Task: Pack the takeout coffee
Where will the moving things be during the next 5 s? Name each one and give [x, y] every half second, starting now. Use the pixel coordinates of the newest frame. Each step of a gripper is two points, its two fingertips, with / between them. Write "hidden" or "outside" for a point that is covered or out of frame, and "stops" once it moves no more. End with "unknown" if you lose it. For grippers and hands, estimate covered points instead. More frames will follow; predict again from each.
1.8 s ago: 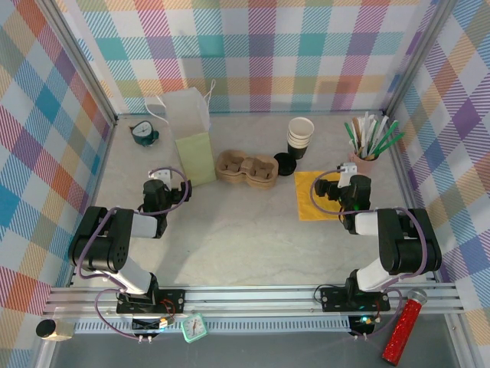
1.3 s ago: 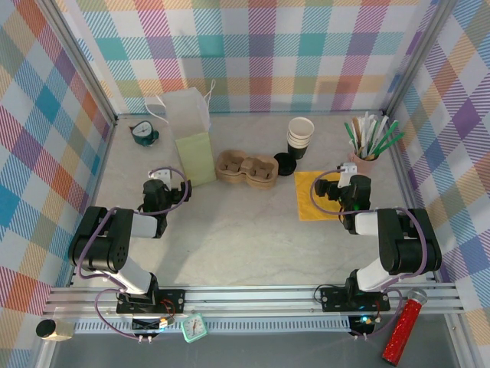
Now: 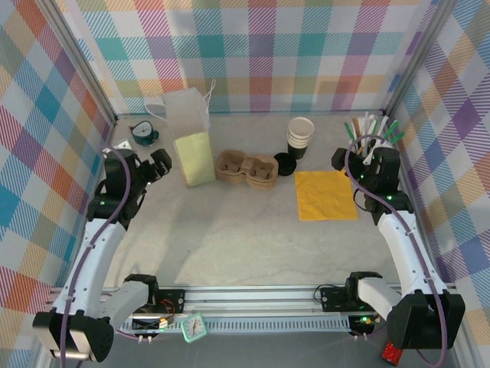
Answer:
black-and-white paper cup: [299, 135] [299, 135] [299, 135] [299, 135] [299, 136] [302, 133] [306, 130] [306, 129] [305, 121] [286, 157] [266, 203]
stack of paper cups: [299, 140] [299, 140] [299, 140] [298, 141] [298, 141] [301, 139] [306, 138] stops
robot's left gripper: [136, 169]/[161, 155] [190, 176]/[217, 169] [217, 178]/[245, 174] [216, 174]/[244, 172] [215, 173]/[244, 171] [214, 173]/[243, 171] [214, 173]/[243, 171] [214, 172]/[243, 170] [212, 169]/[242, 167] [205, 165]/[235, 161] [202, 168]/[232, 164]
robot's right gripper: [340, 153]/[364, 164] [313, 149]/[332, 155] [309, 131]/[316, 133] [311, 130]/[316, 131] [313, 131]/[315, 132] [314, 128]/[315, 129] [318, 122]/[319, 122] [321, 127]/[321, 127] [325, 109]/[326, 109] [297, 158]/[297, 158] [278, 196]/[279, 196]

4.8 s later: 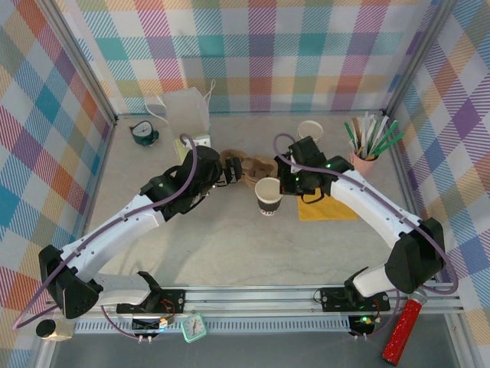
black-and-white paper cup: [269, 196] [265, 206] stops
black plastic lid: [285, 164] [285, 164] [285, 164] [285, 164] [285, 164] [287, 165] [287, 164] [289, 155] [289, 164] stops
robot's left gripper: [204, 167]/[234, 163] [201, 170]/[231, 165] [204, 171]/[234, 167] [214, 173]/[244, 174] [217, 170]/[247, 172] stops
robot's right gripper: [283, 187]/[283, 187] [275, 199]/[279, 199] [279, 178]/[287, 178] [296, 168]/[302, 171] [293, 165]/[299, 167] [293, 172]/[299, 175] [296, 171]/[296, 172] [299, 161]/[300, 161] [297, 171]/[298, 171] stops

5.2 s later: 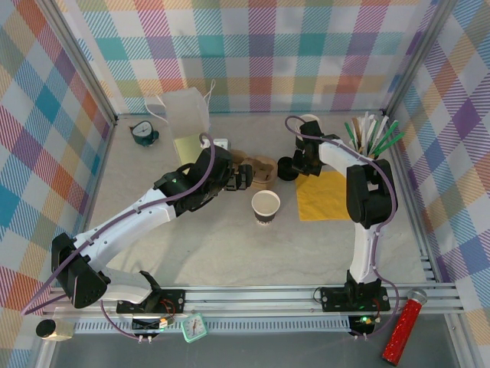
black plastic lid: [288, 167] [289, 159] [289, 151] [277, 129] [266, 160] [264, 169] [265, 169] [265, 168] [266, 167] [277, 140] [284, 117]
robot's left gripper: [216, 170]/[246, 171] [216, 170]/[246, 171] [220, 168]/[250, 168] [240, 135]/[260, 124] [246, 127]/[257, 111] [232, 143]/[249, 129] [216, 147]/[236, 135] [215, 149]/[236, 138] [214, 150]/[236, 138] [214, 149]/[235, 138] [231, 121]/[243, 105]
robot's right gripper: [298, 171]/[299, 171] [300, 166]/[300, 166] [301, 158]/[301, 158] [294, 128]/[295, 129] [293, 124]/[293, 125] [280, 160]/[286, 162] [273, 161]/[280, 162] [275, 168]/[280, 168] [277, 167]/[279, 167] [280, 145]/[280, 145] [282, 114]/[282, 114]

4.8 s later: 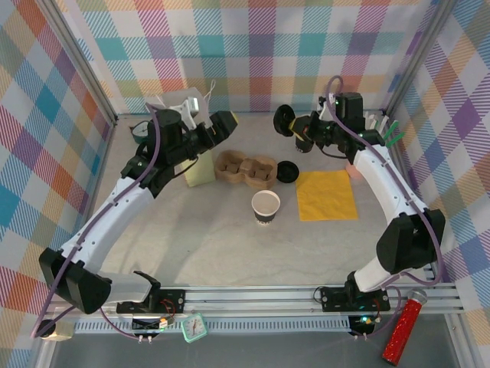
black plastic lid: [285, 120] [282, 111] [278, 102] [277, 99] [278, 99] [279, 99] [272, 125] [265, 173] [264, 189] [265, 195] [266, 202]
robot's left gripper: [217, 132]/[235, 119] [250, 113]/[254, 94] [271, 108]/[270, 89] [277, 108]/[276, 91] [278, 111]/[277, 92] [279, 110]/[278, 95] [268, 128]/[275, 117] [252, 174]/[272, 175] [252, 193]/[271, 202] [255, 193]/[273, 203] [257, 194]/[275, 204]
robot's right gripper: [289, 128]/[290, 128] [279, 104]/[279, 104] [278, 105]/[278, 105] [277, 105]/[277, 106] [276, 108]/[276, 108] [276, 106]/[276, 110] [298, 111]/[304, 126] [305, 140]/[320, 152] [303, 166]/[321, 176] [300, 176]/[319, 186] [300, 177]/[319, 187]

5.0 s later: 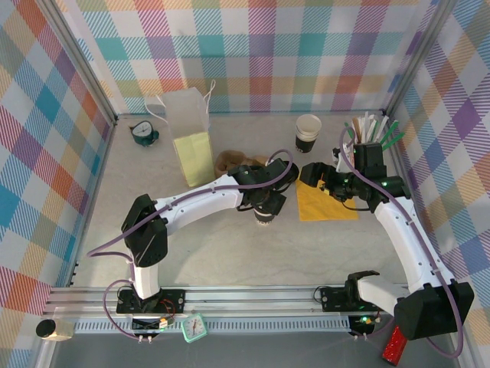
robot's left gripper: [257, 194]/[275, 204] [257, 195]/[275, 205] [258, 193]/[276, 203] [258, 195]/[276, 206] [257, 196]/[275, 207] [255, 197]/[275, 208] [254, 195]/[278, 209] [231, 184]/[255, 184] [240, 199]/[256, 196] [246, 202]/[260, 199] [248, 201]/[262, 199]
robot's right gripper: [300, 177]/[319, 187] [300, 176]/[319, 186] [299, 176]/[318, 186] [299, 177]/[318, 187] [298, 177]/[318, 187] [298, 177]/[318, 187] [295, 178]/[315, 188] [284, 187]/[299, 195] [276, 196]/[289, 201] stops

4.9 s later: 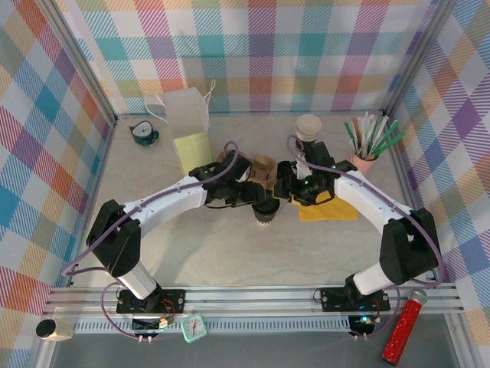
robot's right gripper: [274, 196]/[287, 201] [273, 197]/[285, 200] [273, 199]/[284, 202] [273, 199]/[284, 201] [273, 199]/[282, 201] [273, 199]/[282, 202] [273, 201]/[281, 203] [273, 199]/[283, 202] [270, 199]/[280, 202] [270, 205]/[279, 207] [269, 204]/[280, 207]

